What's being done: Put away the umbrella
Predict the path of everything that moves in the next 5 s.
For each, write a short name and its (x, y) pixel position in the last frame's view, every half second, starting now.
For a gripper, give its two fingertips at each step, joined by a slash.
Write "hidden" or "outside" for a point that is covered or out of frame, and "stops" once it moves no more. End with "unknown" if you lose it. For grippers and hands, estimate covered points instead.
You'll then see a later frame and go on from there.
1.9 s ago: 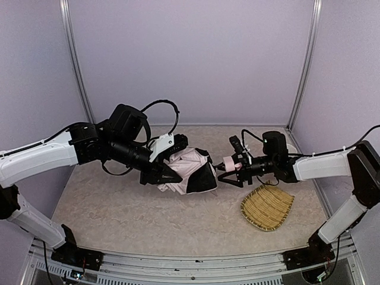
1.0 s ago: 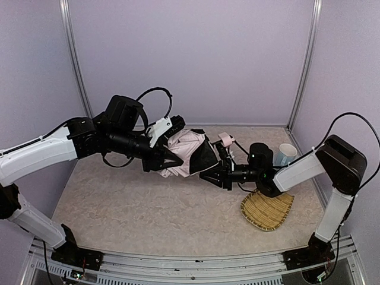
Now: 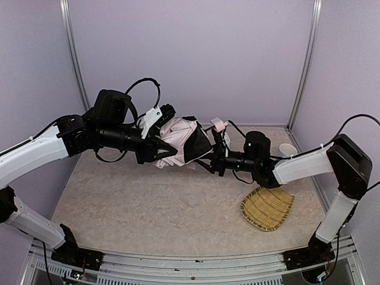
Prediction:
pink and black folding umbrella: (183, 141) (184, 140) (172, 135) (167, 139) (187, 160) (201, 180) (206, 191) (208, 204) (208, 204) (208, 204) (206, 202)
robot's left gripper: (173, 143)/(176, 150) (174, 142)/(177, 149) (162, 140)/(164, 146) (151, 136)/(155, 140) (179, 160)/(183, 165) (194, 180)/(197, 187) (193, 193)/(195, 200) (197, 202)/(198, 210) (197, 202)/(197, 209) (195, 201)/(196, 208) (194, 200)/(195, 206)
robot's right gripper: (194, 158)/(198, 152) (190, 155)/(190, 155) (195, 162)/(195, 162) (182, 184)/(182, 184) (179, 167)/(179, 167) (193, 165)/(193, 165) (195, 181)/(195, 181) (200, 174)/(202, 175) (207, 163)/(210, 160) (203, 190)/(205, 177) (219, 190)/(221, 176)

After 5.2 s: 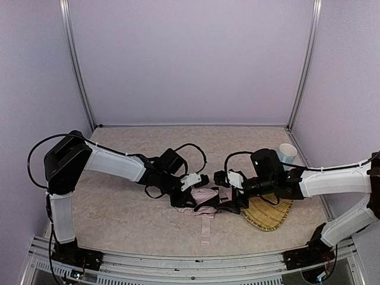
pink and black folding umbrella: (205, 201) (204, 201) (202, 203) (201, 205) (201, 206) (203, 202) (203, 195) (204, 187) (203, 184) (203, 183) (208, 186)
robot's left gripper: (194, 200)/(195, 206) (194, 202)/(195, 208) (191, 200)/(192, 208) (171, 187)/(175, 212) (181, 189)/(182, 214) (188, 199)/(188, 205) (192, 190)/(195, 196) (189, 187)/(193, 192) (188, 186)/(192, 191) (188, 186)/(192, 191) (191, 189)/(194, 194)
robot's right gripper: (215, 206)/(217, 183) (204, 210)/(203, 187) (201, 204)/(201, 197) (200, 206)/(199, 199) (196, 207)/(195, 201) (199, 204)/(199, 195) (212, 184)/(219, 170) (217, 209)/(230, 201) (211, 210)/(215, 208) (210, 213)/(210, 213) (201, 215)/(201, 215)

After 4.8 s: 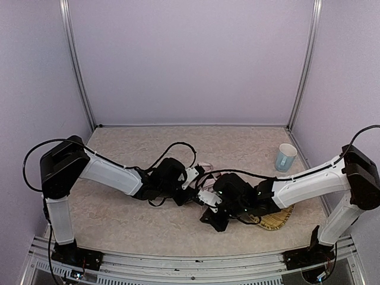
pink and black folding umbrella: (203, 182) (215, 192) (216, 196) (218, 201) (218, 203) (216, 202) (212, 200) (212, 199) (210, 198) (206, 197) (204, 191)
robot's left gripper: (189, 187)/(193, 192) (199, 197)/(202, 204) (201, 201)/(202, 207) (204, 205)/(204, 211) (205, 205)/(205, 212) (197, 200)/(198, 207) (186, 187)/(191, 212) (192, 176)/(196, 192) (198, 187)/(199, 208) (199, 184)/(198, 201) (197, 190)/(196, 195)
robot's right gripper: (201, 221)/(201, 221) (212, 188)/(212, 188) (216, 187)/(216, 187) (221, 184)/(221, 184) (206, 181)/(206, 181) (204, 187)/(204, 187) (202, 188)/(202, 188) (201, 188)/(201, 188) (200, 187)/(200, 187) (201, 190)/(201, 190) (209, 185)/(213, 183)

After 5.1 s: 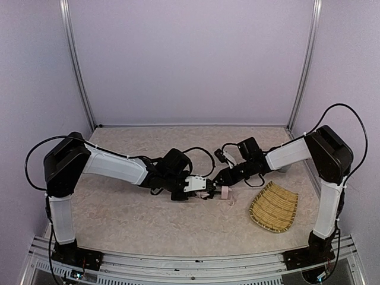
pink and black folding umbrella: (204, 190) (193, 173) (186, 190) (182, 228) (192, 229) (202, 230) (190, 219) (185, 223) (185, 225) (190, 226) (191, 226)
robot's left gripper: (194, 189)/(194, 194) (190, 172)/(191, 179) (180, 192)/(177, 201) (178, 226)/(172, 235) (181, 227)/(175, 236) (188, 230)/(181, 238) (176, 210)/(172, 217) (177, 217)/(173, 223) (185, 219)/(180, 225) (187, 219)/(182, 226) (189, 220)/(184, 226)
robot's right gripper: (214, 182)/(218, 180) (225, 158)/(229, 153) (218, 175)/(218, 163) (218, 204)/(217, 184) (211, 216)/(212, 197) (209, 228)/(207, 206) (221, 210)/(223, 188) (216, 220)/(214, 199) (210, 216)/(208, 197) (207, 210)/(206, 197) (206, 209)/(205, 202)

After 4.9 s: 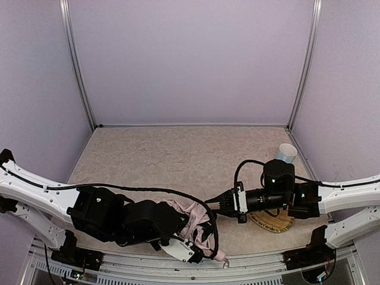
pink and black folding umbrella: (191, 226) (194, 227) (197, 194) (184, 176) (181, 171) (196, 190) (204, 190) (202, 187) stops
robot's left gripper: (188, 219)/(184, 226) (190, 221)/(185, 228) (184, 194)/(184, 204) (175, 175)/(178, 182) (174, 169)/(178, 174) (188, 189)/(192, 193) (196, 192)/(200, 197) (196, 188)/(199, 194) (198, 188)/(199, 193) (198, 190)/(198, 196) (198, 191)/(198, 197)
robot's right gripper: (207, 210)/(206, 202) (203, 202)/(203, 202) (197, 187)/(197, 187) (194, 187)/(194, 187) (187, 184)/(187, 184) (198, 202)/(198, 202) (205, 210)/(206, 210) (213, 213)/(215, 211) (221, 161)/(224, 153) (217, 188)/(218, 173) (205, 197)/(205, 183)

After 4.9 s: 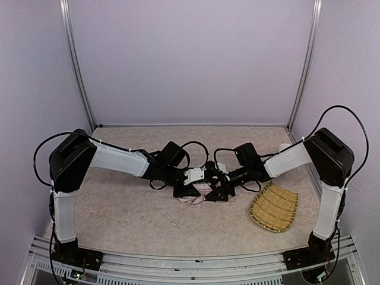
pink and black folding umbrella: (202, 189) (201, 188) (199, 190) (195, 191) (199, 191) (199, 187) (200, 181) (199, 181) (198, 181) (197, 181) (194, 180)
robot's left gripper: (198, 191)/(198, 197) (197, 189)/(197, 195) (193, 187)/(194, 203) (185, 180)/(187, 198) (188, 184)/(190, 198) (190, 189)/(191, 194) (189, 186)/(192, 190) (190, 186)/(192, 189) (190, 186)/(192, 189) (187, 185)/(190, 188) (180, 184)/(183, 187)
robot's right gripper: (206, 198)/(205, 183) (202, 191)/(202, 187) (201, 195)/(201, 190) (203, 191)/(203, 187) (204, 192)/(204, 188) (206, 188)/(207, 182) (220, 170)/(226, 166) (204, 196)/(212, 190) (199, 195)/(205, 190) (204, 195)/(204, 195) (205, 200)/(205, 200)

